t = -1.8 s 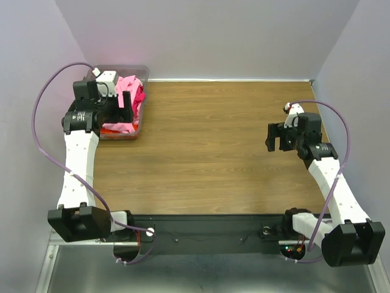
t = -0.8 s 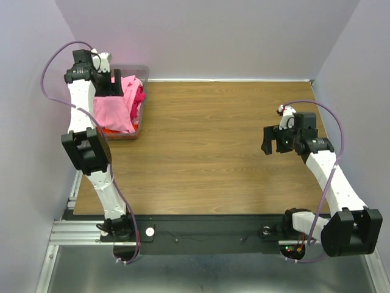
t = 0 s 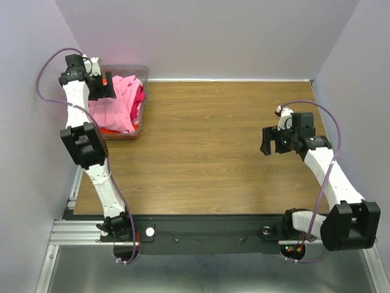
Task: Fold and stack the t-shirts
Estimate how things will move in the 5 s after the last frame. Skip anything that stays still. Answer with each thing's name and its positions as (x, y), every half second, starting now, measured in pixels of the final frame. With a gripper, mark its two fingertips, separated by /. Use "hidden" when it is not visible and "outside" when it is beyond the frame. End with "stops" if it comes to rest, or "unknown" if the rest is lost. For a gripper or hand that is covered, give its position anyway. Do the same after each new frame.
pink t-shirt: (116, 106) (116, 106) (115, 103) (120, 80) (188, 109) (227, 142) (232, 161) (232, 161) (232, 161) (228, 159) (220, 155)
robot's left gripper: (99, 99)/(116, 97) (110, 101)/(122, 100) (116, 93)/(116, 93) (111, 46)/(111, 46) (190, 39)/(190, 39) (156, 108)/(166, 112) (187, 154)/(193, 163) (230, 143)/(235, 160) (238, 154)/(240, 165) (225, 128)/(225, 128) (184, 103)/(184, 103)
robot's right gripper: (261, 148)/(280, 145) (261, 149)/(280, 145) (261, 149)/(280, 145) (262, 148)/(280, 145) (265, 141)/(284, 138) (267, 143)/(285, 138) (261, 152)/(274, 149) (268, 162)/(283, 157) (274, 174)/(283, 170) (283, 165)/(283, 165) (284, 144)/(288, 143)

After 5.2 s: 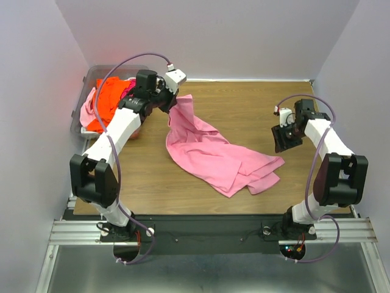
pink t-shirt: (217, 154) (217, 156) (217, 156) (217, 156) (221, 151) (225, 146) (219, 167) (212, 168) (213, 166) (205, 168) (199, 170)
robot's left gripper: (177, 102)/(177, 102) (177, 108)/(177, 108) (176, 107)/(176, 107) (176, 108)/(176, 108) (169, 96)/(169, 96) (154, 140)/(154, 140) (141, 165)/(146, 175) (179, 135)/(185, 144) (188, 144)/(188, 144) (151, 149)/(151, 149) (153, 142)/(160, 149)
robot's right gripper: (276, 152)/(285, 149) (269, 161)/(277, 159) (273, 158)/(282, 155) (276, 164)/(284, 162) (289, 137)/(289, 137) (298, 168)/(298, 168) (299, 187)/(299, 187) (299, 182)/(299, 182) (302, 177)/(302, 177) (308, 182)/(308, 182) (309, 177)/(309, 177)

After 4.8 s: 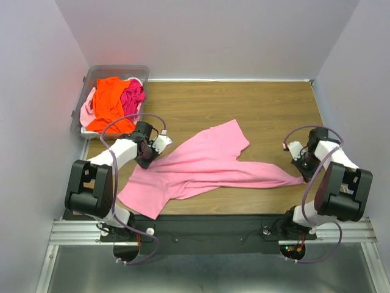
pink t-shirt: (198, 170) (201, 170) (199, 172) (197, 173) (195, 173) (195, 173) (196, 171) (191, 163) (190, 161) (190, 161) (192, 156)
robot's left gripper: (146, 165)/(147, 166) (194, 110)/(200, 118) (209, 133)/(210, 134) (161, 152)/(162, 152) (173, 115)/(179, 122) (174, 126)/(181, 131) (177, 125)/(182, 129) (160, 119)/(160, 119) (160, 116)/(160, 116) (160, 116)/(160, 116) (161, 113)/(161, 113)
robot's right gripper: (309, 182)/(309, 182) (308, 173)/(308, 173) (306, 169)/(306, 169) (301, 167)/(301, 167) (299, 163)/(299, 163) (299, 159)/(299, 159) (296, 158)/(296, 158) (294, 159)/(306, 153) (287, 141)/(295, 142) (278, 134)/(284, 137) (276, 134)/(276, 134)

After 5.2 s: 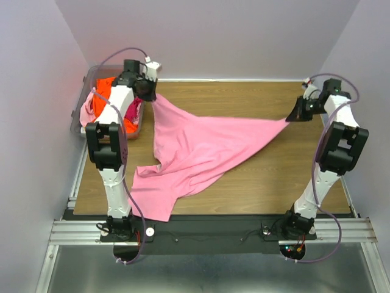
pink t-shirt: (194, 153) (206, 113) (227, 101) (221, 116) (219, 156) (219, 158) (213, 155) stops
robot's left gripper: (156, 98)/(156, 98) (143, 52)/(143, 52) (131, 44)/(131, 44) (114, 59)/(114, 59) (142, 115)/(142, 115) (144, 121)/(144, 121) (144, 105)/(144, 105) stops
robot's right gripper: (287, 120)/(287, 120) (304, 86)/(304, 86) (336, 58)/(336, 58) (343, 70)/(343, 70) (293, 126)/(293, 126) (279, 135)/(279, 135) (272, 115)/(282, 115) (258, 123)/(267, 122) (260, 125)/(269, 123) (262, 126)/(268, 125) (265, 125)/(265, 125)

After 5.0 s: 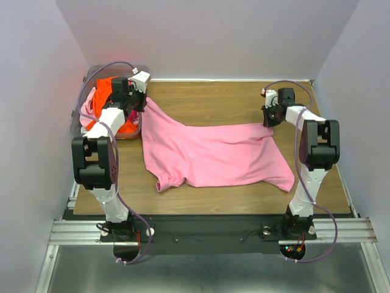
pink t-shirt: (212, 153) (223, 114) (220, 91) (227, 133) (226, 165) (218, 182) (220, 157) (221, 149) (224, 155) (223, 161) (223, 161)
robot's left gripper: (145, 102)/(145, 102) (141, 68)/(141, 68) (108, 47)/(108, 47) (52, 74)/(52, 74) (131, 110)/(131, 110) (152, 116)/(152, 116) (157, 88)/(157, 88) (160, 97)/(160, 97) (165, 112)/(165, 112) (165, 133)/(165, 133) (165, 139)/(170, 145)
robot's right gripper: (265, 125)/(265, 125) (286, 82)/(286, 82) (342, 51)/(342, 51) outside (311, 99)/(311, 99) (285, 120)/(285, 120) (285, 103)/(285, 103) (286, 101)/(286, 101) (292, 104)/(292, 104) (288, 121)/(288, 121) (297, 127)/(309, 120)

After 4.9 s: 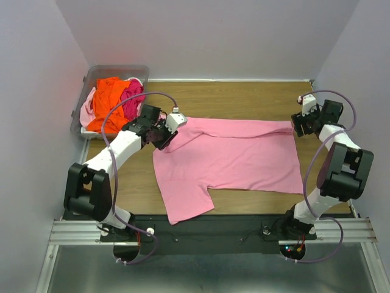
robot's right gripper: (294, 128)/(307, 122) (292, 127)/(299, 122) (283, 139)/(289, 133) (281, 140)/(287, 133) (279, 141)/(285, 134) (285, 138)/(288, 135) (287, 137)/(287, 137) (287, 136)/(287, 136) (287, 136)/(287, 136) (287, 134)/(287, 134) (290, 129)/(290, 129)

